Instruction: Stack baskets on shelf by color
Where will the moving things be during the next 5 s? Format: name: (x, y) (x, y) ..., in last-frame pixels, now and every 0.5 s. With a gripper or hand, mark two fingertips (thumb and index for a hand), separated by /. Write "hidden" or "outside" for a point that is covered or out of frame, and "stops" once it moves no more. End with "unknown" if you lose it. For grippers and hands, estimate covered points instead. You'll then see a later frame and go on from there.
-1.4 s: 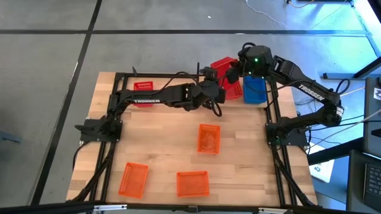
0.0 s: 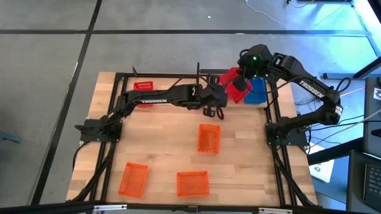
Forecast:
red plastic basket: (236, 85) (239, 82) (243, 79) (233, 80) (231, 84) (229, 85) (228, 86) (228, 87) (230, 86) stops
robot's left gripper: (221, 90)/(220, 94) (212, 88)/(212, 92) (203, 72)/(203, 77) (194, 66)/(195, 71) (189, 65)/(190, 70) (189, 65)/(190, 70) (189, 65)/(190, 70) (188, 63)/(189, 68) (187, 62)/(188, 67) (183, 61)/(184, 66) (159, 65)/(163, 68)
robot's right gripper: (237, 72)/(237, 72) (242, 77)/(242, 77) (247, 67)/(247, 67) (237, 72)/(237, 72) (235, 76)/(236, 76) (235, 77)/(236, 77) (227, 67)/(228, 67) (209, 86)/(210, 85) (213, 85)/(215, 85) (215, 81)/(217, 80) (225, 67)/(226, 66)

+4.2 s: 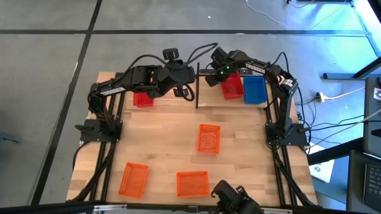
red plastic basket: (143, 94) (143, 94) (143, 94) (143, 94) (143, 94) (143, 94) (143, 94) (145, 94) (145, 93) (153, 88) (175, 77)
robot's left gripper: (187, 62)/(188, 67) (164, 60)/(167, 64) (157, 73)/(161, 75) (148, 90)/(152, 92) (152, 97)/(156, 97) (150, 98)/(154, 99) (151, 99)/(154, 100) (154, 97)/(158, 98) (155, 100)/(155, 100) (155, 98)/(155, 98) (167, 90)/(167, 90)
robot's right gripper: (215, 84)/(216, 83) (216, 73)/(218, 72) (232, 67)/(232, 66) (241, 66)/(241, 64) (237, 66)/(238, 65) stops

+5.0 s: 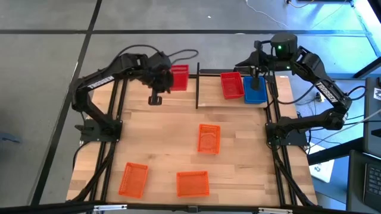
red plastic basket: (175, 77) (180, 85) (182, 93) (180, 96) (177, 100) (177, 101) (176, 102) (177, 101) (179, 99) (181, 97) (185, 92)
robot's left gripper: (167, 90)/(167, 90) (170, 96)/(170, 96) (172, 103)/(172, 103) (162, 105)/(162, 105) (163, 107)/(163, 107) (163, 108)/(163, 108) (164, 109)/(164, 109) (164, 103)/(164, 104) (172, 98)/(170, 102) (173, 96)/(171, 99) (175, 89)/(173, 92)
robot's right gripper: (235, 68)/(235, 66) (223, 82)/(222, 78) (201, 96)/(199, 91) (200, 104)/(198, 99) (192, 110)/(189, 106) (187, 110)/(184, 106) (184, 113)/(181, 109) (183, 111)/(183, 111) (184, 111)/(184, 111) (185, 110)/(185, 110) (185, 105)/(185, 105)

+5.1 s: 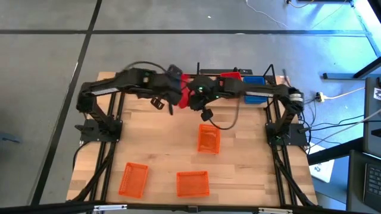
red plastic basket: (185, 91) (192, 81) (214, 70) (227, 72) (230, 80) (231, 81) (231, 81) (232, 81) (232, 81) (233, 85) (232, 86)
robot's left gripper: (177, 85)/(175, 88) (176, 68)/(176, 72) (170, 68)/(170, 73) (169, 69)/(168, 73) (168, 68)/(168, 73) (168, 68)/(168, 72) (168, 68)/(168, 72) (168, 68)/(169, 72) (169, 70)/(169, 75) (169, 70)/(169, 75) (167, 73)/(168, 78)
robot's right gripper: (187, 106)/(187, 105) (196, 97)/(196, 97) (217, 82)/(217, 82) (229, 85)/(229, 85) (231, 93)/(231, 93) (233, 92)/(233, 89) (234, 86)/(234, 82) (223, 63)/(225, 60) (221, 67)/(223, 65) (226, 75)/(228, 72) (230, 69)/(231, 66)

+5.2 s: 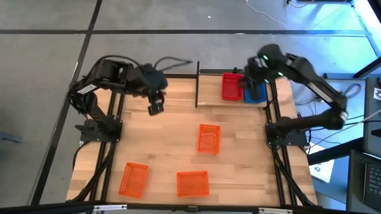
orange plastic basket: (209, 139) (209, 139) (209, 139) (209, 139) (209, 139) (208, 139) (207, 135) (208, 124) (211, 94) (214, 82) (210, 81)
human hand: outside outside outside outside outside outside outside outside outside (252, 208)/(255, 202) (234, 194)/(238, 185)
robot's left gripper: (165, 89)/(166, 94) (164, 114)/(165, 119) (160, 128)/(161, 133) (160, 129)/(161, 134) (160, 129)/(161, 134) (160, 129)/(161, 134) (160, 129)/(161, 134) (160, 129)/(161, 134) (161, 127)/(162, 131) (163, 117)/(164, 122) (164, 110)/(166, 114)
robot's right gripper: (236, 87)/(236, 82) (253, 127)/(250, 123) (233, 146)/(231, 141) (225, 146)/(222, 143) (221, 145)/(217, 143) (220, 146)/(216, 144) (216, 143)/(216, 143) (216, 133)/(216, 133) (220, 101)/(220, 101) (224, 87)/(224, 87) (219, 86)/(219, 86)

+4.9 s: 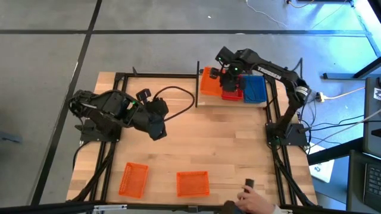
orange plastic basket: (212, 81) (209, 83) (208, 84) (206, 86) stops
human hand: (238, 196)/(243, 187) (231, 192)/(236, 184) (229, 189)/(233, 183) (228, 190)/(231, 184) (229, 190)/(233, 184) (237, 203)/(242, 197) outside outside outside outside outside
robot's right gripper: (221, 86)/(221, 86) (217, 90)/(217, 90) (214, 88)/(214, 88) (216, 90)/(215, 90) (215, 92)/(212, 91) (215, 86)/(213, 85) (210, 103)/(209, 101) (201, 106)/(201, 106) (203, 103)/(203, 103) (206, 100)/(206, 100) (199, 104)/(199, 104)

